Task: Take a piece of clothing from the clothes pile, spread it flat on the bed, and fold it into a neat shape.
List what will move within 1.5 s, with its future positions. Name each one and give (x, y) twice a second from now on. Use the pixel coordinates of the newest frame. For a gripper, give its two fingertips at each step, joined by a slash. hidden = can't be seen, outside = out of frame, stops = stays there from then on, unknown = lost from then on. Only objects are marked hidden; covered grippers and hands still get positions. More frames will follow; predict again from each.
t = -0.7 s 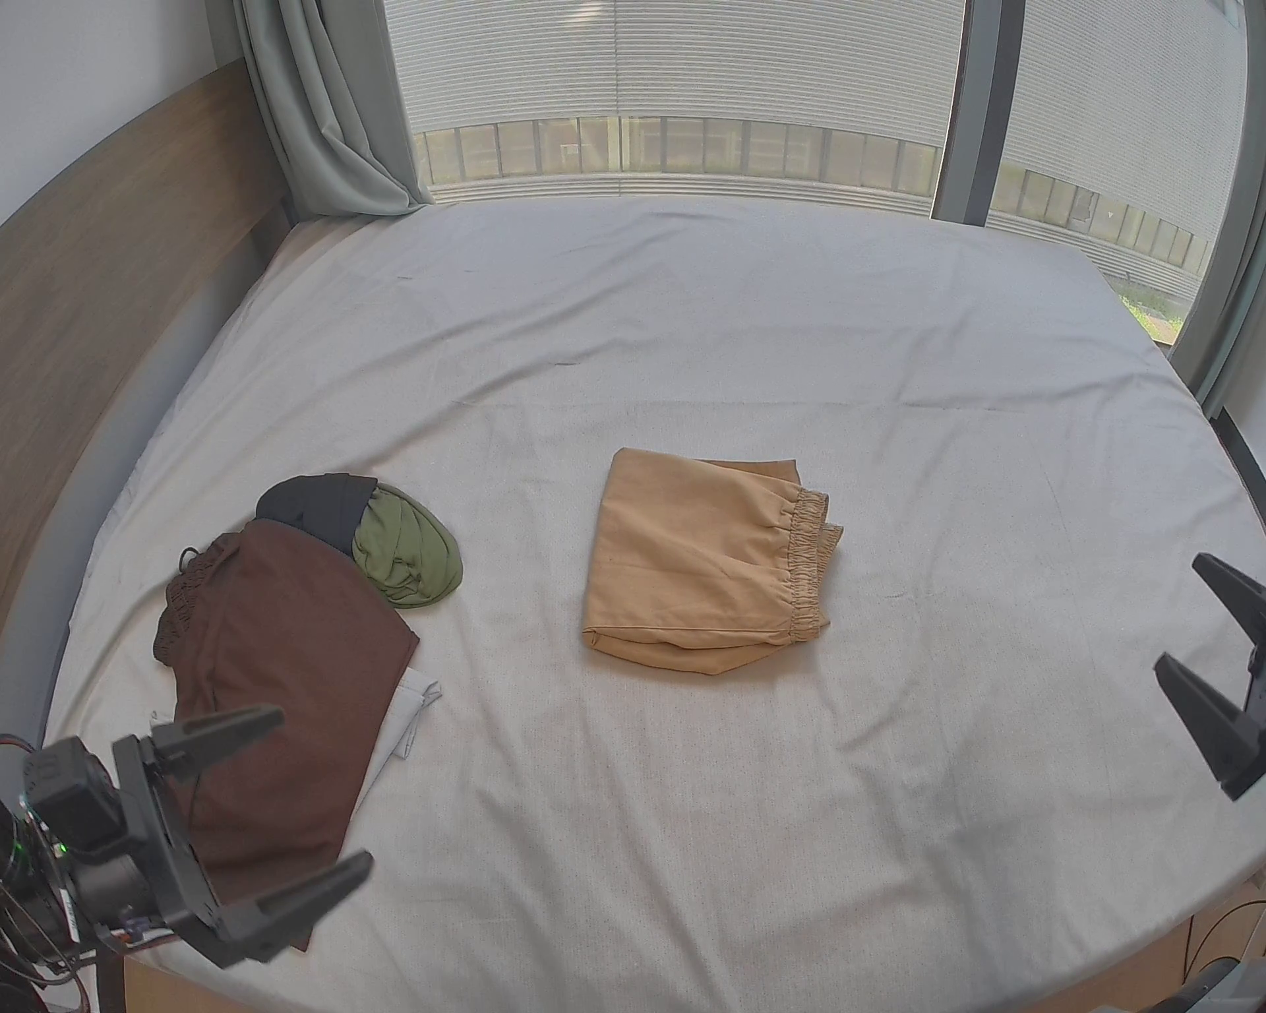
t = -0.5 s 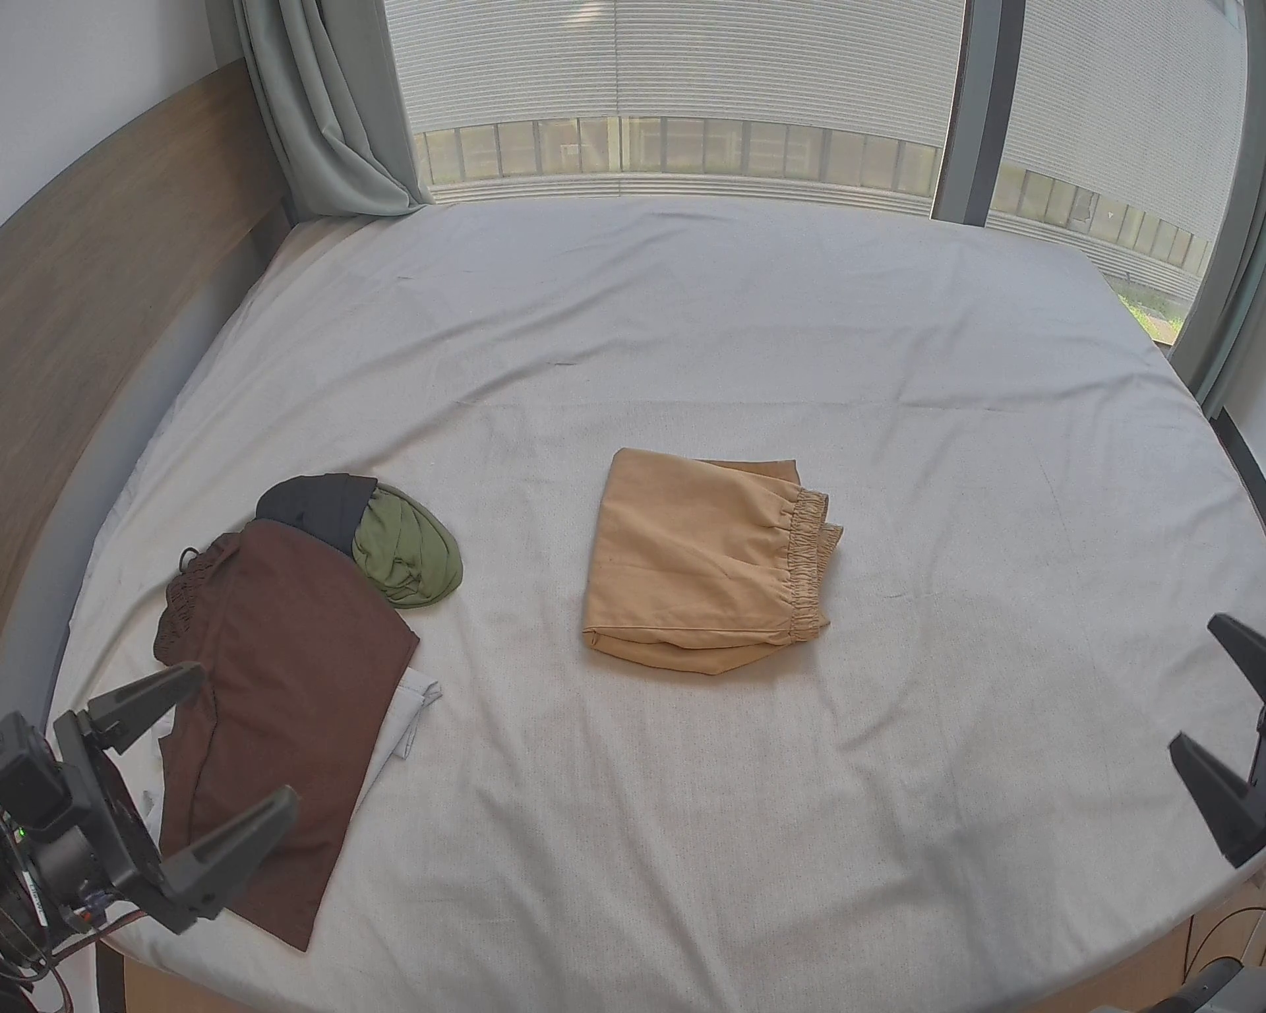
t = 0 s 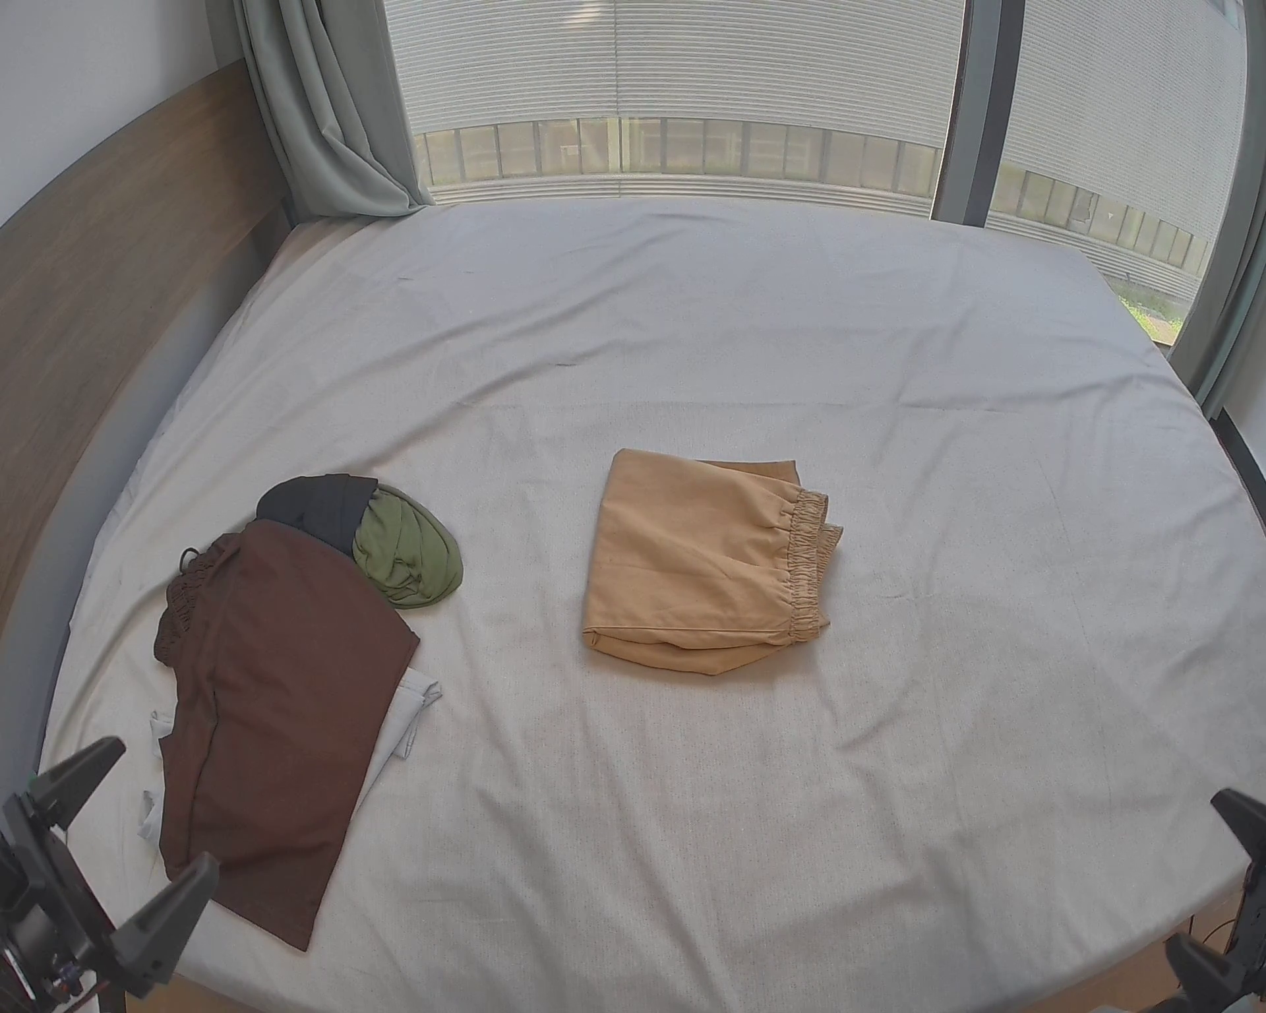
robot's left gripper: (119, 745)/(205, 856) (83, 841)/(179, 933) (57, 852)/(147, 900) (54, 848)/(143, 895)
robot's right gripper: (1175, 931)/(1219, 795) (1197, 843)/(1260, 794) stops

